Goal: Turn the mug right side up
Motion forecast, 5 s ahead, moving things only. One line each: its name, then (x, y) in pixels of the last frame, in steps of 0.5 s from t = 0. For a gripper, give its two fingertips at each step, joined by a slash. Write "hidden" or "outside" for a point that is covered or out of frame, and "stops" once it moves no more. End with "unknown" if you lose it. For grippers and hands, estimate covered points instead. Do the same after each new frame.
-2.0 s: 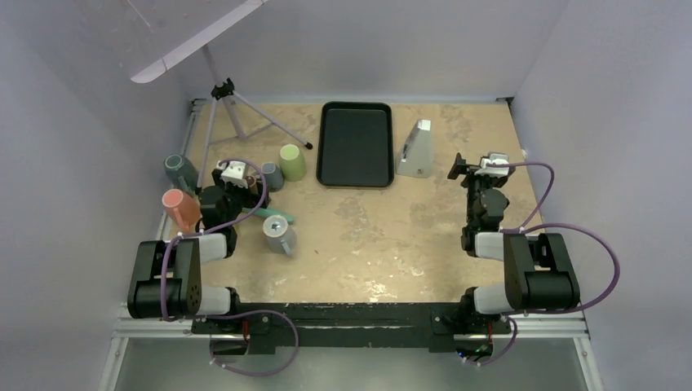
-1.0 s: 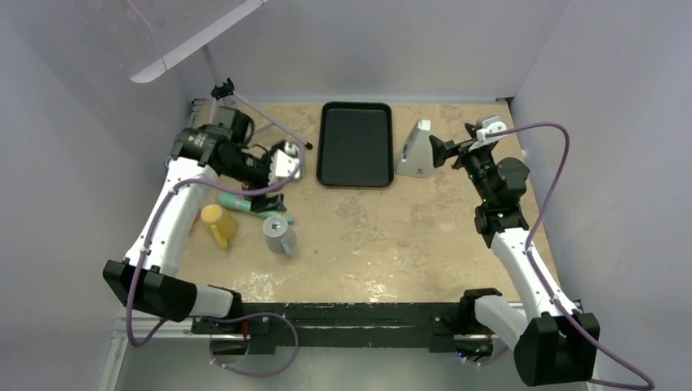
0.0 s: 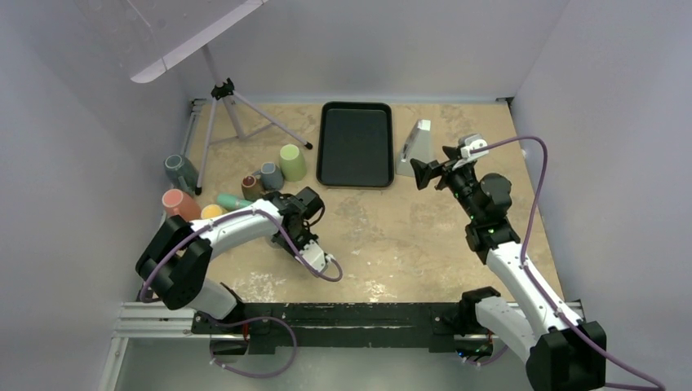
large light grey mug: (279, 234) (304, 195) (329, 177) (341, 159) (338, 111) hidden hidden hidden hidden (375, 107) (375, 107)
robot's left gripper: (293, 240)/(289, 244) (316, 199)/(315, 203) (346, 161)/(347, 163) (354, 147)/(355, 149) (293, 117)/(321, 129) (266, 132)/(294, 147) (265, 135)/(293, 150) (264, 136)/(292, 150) (264, 135)/(292, 150) (264, 137)/(287, 159) (249, 185)/(256, 209)
robot's right gripper: (412, 159)/(442, 147) (398, 164)/(426, 153) (353, 176)/(367, 161) (342, 174)/(343, 174) (340, 116)/(342, 115) (362, 121)/(363, 120) (380, 117)/(381, 116) (373, 123)/(374, 122) (368, 118)/(376, 110) (364, 102)/(381, 86) (355, 108)/(378, 87)

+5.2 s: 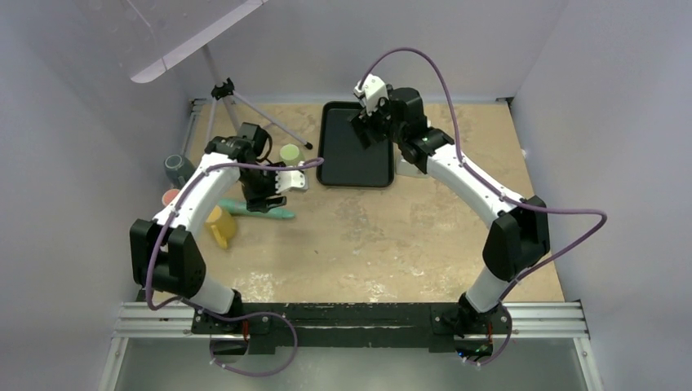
brown mug: hidden (253, 189) (255, 187) (269, 178) (301, 159) (314, 142) (316, 137) hidden hidden hidden (376, 133)
robot's left gripper: (268, 191)/(267, 211) (271, 187)/(267, 202) (264, 194)/(264, 195) (286, 168)/(287, 170) (317, 141)/(318, 141) (330, 124)/(331, 124) (304, 112)/(325, 118) (265, 139)/(292, 154) (259, 150)/(283, 169) (245, 154)/(265, 173) (246, 164)/(257, 183)
robot's right gripper: (355, 130)/(377, 110) (361, 133)/(385, 114) (362, 133)/(386, 114) (365, 134)/(392, 116) (329, 159)/(346, 143) (318, 160)/(323, 153) (326, 127)/(327, 127) (360, 146)/(361, 145) (370, 145)/(371, 145) (363, 143)/(377, 133) (362, 117)/(381, 104)

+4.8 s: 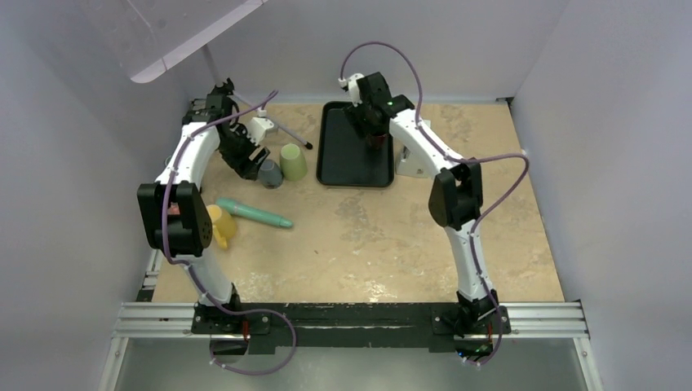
small blue-grey mug: (269, 174) (269, 174) (272, 177) (280, 159) (288, 138) (304, 126) (316, 119) (375, 160) stops
robot's left gripper: (244, 163)/(257, 178) (250, 158)/(257, 180) (259, 179)/(261, 185) (261, 182)/(263, 185) (285, 154)/(287, 155) (304, 147)/(305, 148) (297, 152)/(309, 161) (270, 158)/(292, 168) (264, 162)/(287, 173) (268, 155)/(292, 164) (283, 145)/(306, 156)
robot's right gripper: (361, 132)/(377, 120) (363, 124)/(383, 110) (366, 143)/(386, 131) (362, 145)/(385, 132) (320, 153)/(335, 145) (307, 141)/(312, 135) (317, 124)/(318, 124) (366, 160)/(367, 159) (373, 168)/(374, 167) (363, 165)/(381, 151) (365, 147)/(392, 131)

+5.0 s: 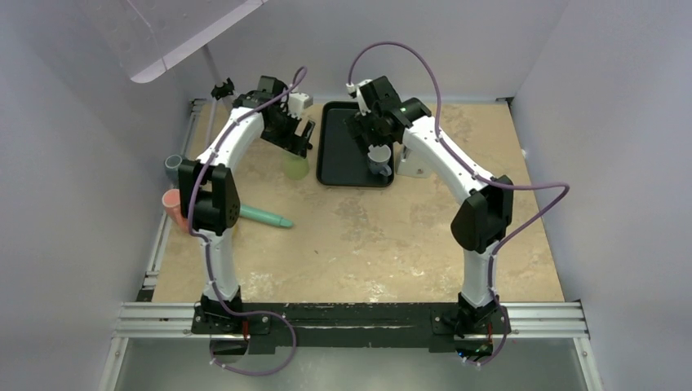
light green mug: (295, 161) (295, 174) (288, 205) (285, 206) (285, 206) (284, 193) (302, 139) (319, 126) (338, 113) hidden hidden
robot's left gripper: (283, 145)/(306, 156) (288, 156)/(299, 168) (285, 186)/(286, 211) (297, 169)/(305, 189) (295, 185)/(300, 199) (303, 185)/(304, 187) (313, 108)/(315, 109) (327, 98)/(329, 99) (293, 97)/(315, 103) (284, 107)/(308, 115) (283, 115)/(307, 122)
robot's right gripper: (365, 148)/(392, 131) (368, 158)/(394, 142) (372, 165)/(398, 149) (378, 165)/(406, 153) (383, 140)/(414, 131) (378, 140)/(408, 130) (334, 145)/(352, 130) (316, 138)/(317, 137) (338, 127)/(340, 125) (343, 158)/(343, 156) (346, 168)/(346, 166)

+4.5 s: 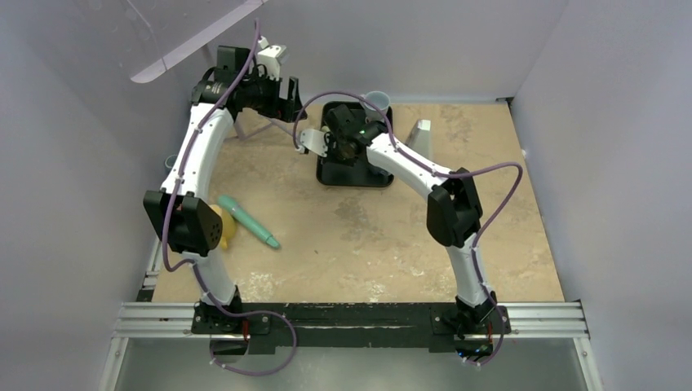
light green mug: hidden hidden (341, 161) (341, 161) (341, 160) (339, 157) (337, 135) (335, 114) (335, 109) stops
robot's left gripper: (284, 108)/(308, 115) (283, 115)/(307, 122) (282, 117)/(306, 125) (286, 115)/(309, 122) (329, 130)/(341, 148) (330, 142)/(336, 152) (333, 125)/(333, 126) (327, 102)/(328, 103) (325, 96)/(332, 102) (322, 90)/(334, 101) (271, 129)/(288, 147)
robot's right gripper: (343, 159)/(343, 157) (346, 168)/(346, 166) (344, 175)/(344, 169) (340, 156)/(343, 139) (380, 141)/(394, 127) (380, 144)/(394, 130) (379, 146)/(393, 132) (375, 147)/(387, 134) (372, 147)/(384, 134) (373, 148)/(385, 135) (379, 143)/(394, 128)

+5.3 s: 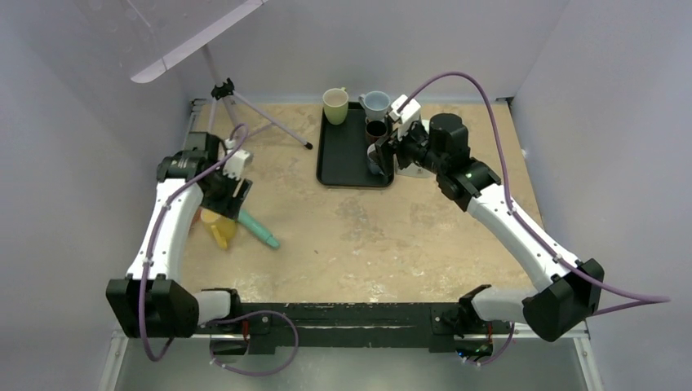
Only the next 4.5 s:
yellow mug: (220, 225) (220, 224) (226, 214) (238, 190) (237, 186) (253, 164) (279, 131) (303, 120) (315, 114) (346, 132)
teal cylindrical stick: (248, 221) (251, 220) (259, 212) (286, 194) (306, 186) stops
robot's left gripper: (213, 207)/(237, 217) (196, 231)/(216, 234) (209, 221)/(223, 223) (222, 190)/(238, 195) (222, 197)/(234, 199) (235, 199)/(238, 200) (280, 150)/(282, 150) (300, 152)/(301, 152) (265, 150)/(286, 155) (233, 172)/(261, 177)
robot's right gripper: (370, 153)/(391, 133) (364, 155)/(385, 134) (365, 154)/(386, 134) (370, 163)/(393, 144) (373, 167)/(395, 148) (370, 166)/(393, 148) (312, 155)/(327, 142) (299, 135)/(305, 125) (312, 109)/(314, 108) (339, 142)/(340, 140)

